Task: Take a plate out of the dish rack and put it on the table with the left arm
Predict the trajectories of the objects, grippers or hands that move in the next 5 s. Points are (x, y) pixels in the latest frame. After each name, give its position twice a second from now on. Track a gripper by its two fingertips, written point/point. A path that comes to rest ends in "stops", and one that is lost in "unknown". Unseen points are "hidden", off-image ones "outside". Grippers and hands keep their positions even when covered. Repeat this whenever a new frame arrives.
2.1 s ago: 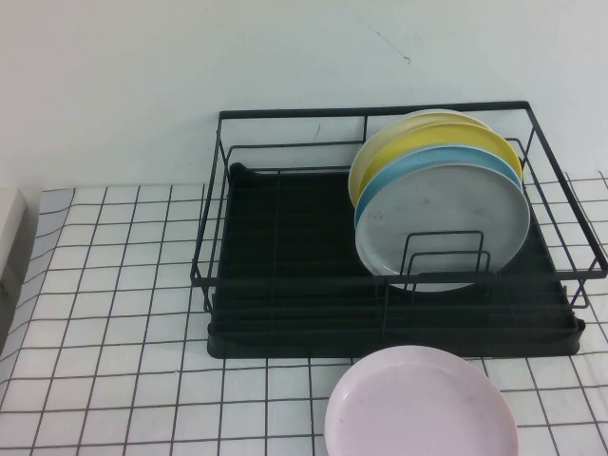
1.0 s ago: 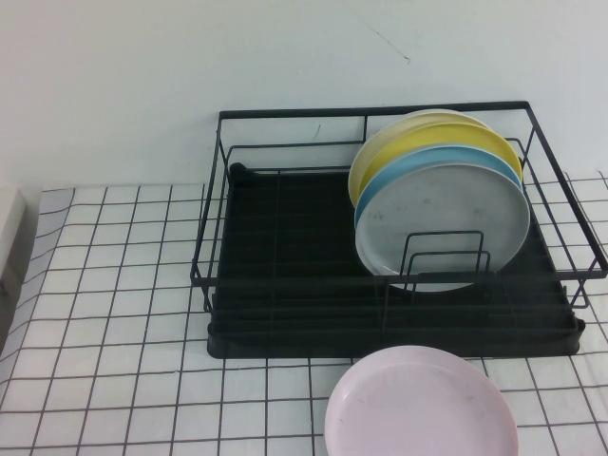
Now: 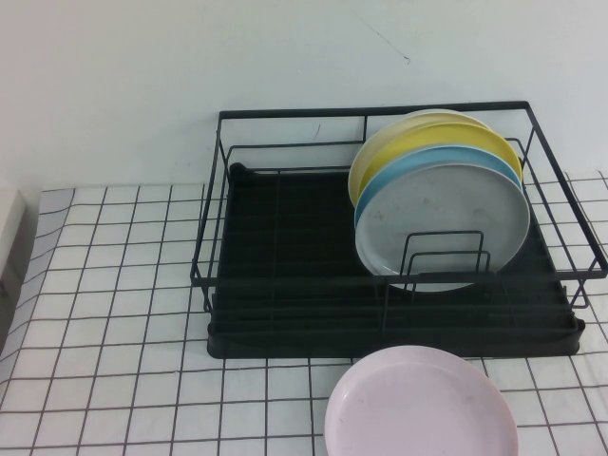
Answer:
grey plate: (443, 227) (443, 227) (443, 227) (443, 227) (443, 227) (443, 227) (443, 227) (443, 228) (444, 230) (375, 167) (287, 89)
robot's left gripper: outside outside outside (51, 206)/(51, 206) (225, 159)/(225, 159) (323, 174)/(342, 216) (371, 169)/(388, 205) (384, 185)/(394, 209) (388, 190)/(390, 195) (369, 114)/(370, 116) outside

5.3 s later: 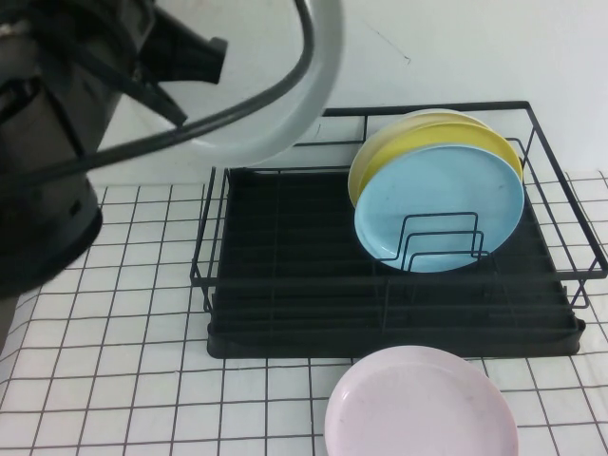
grey plate: (235, 42) (357, 130) (382, 177) (473, 324) (440, 392) (413, 408) (413, 410) (417, 416) stops
robot's left gripper: outside (243, 49)/(244, 50) (269, 76)/(270, 77) (364, 234)/(365, 234) (336, 351)/(337, 352) (330, 372)/(331, 372) (329, 376)/(330, 376) (330, 380)/(331, 380) (331, 359)/(361, 376) (346, 349)/(348, 350) (304, 241)/(305, 241)

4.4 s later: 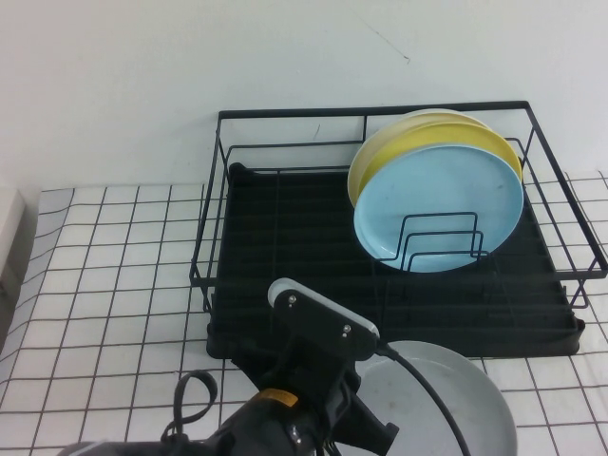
robot's left gripper: (342, 357)/(350, 362) (320, 262)/(321, 262) (264, 215)/(264, 215) (188, 147)/(188, 147) (93, 191)/(93, 191) outside (6, 393)/(6, 393) (7, 410)/(7, 410) outside stops

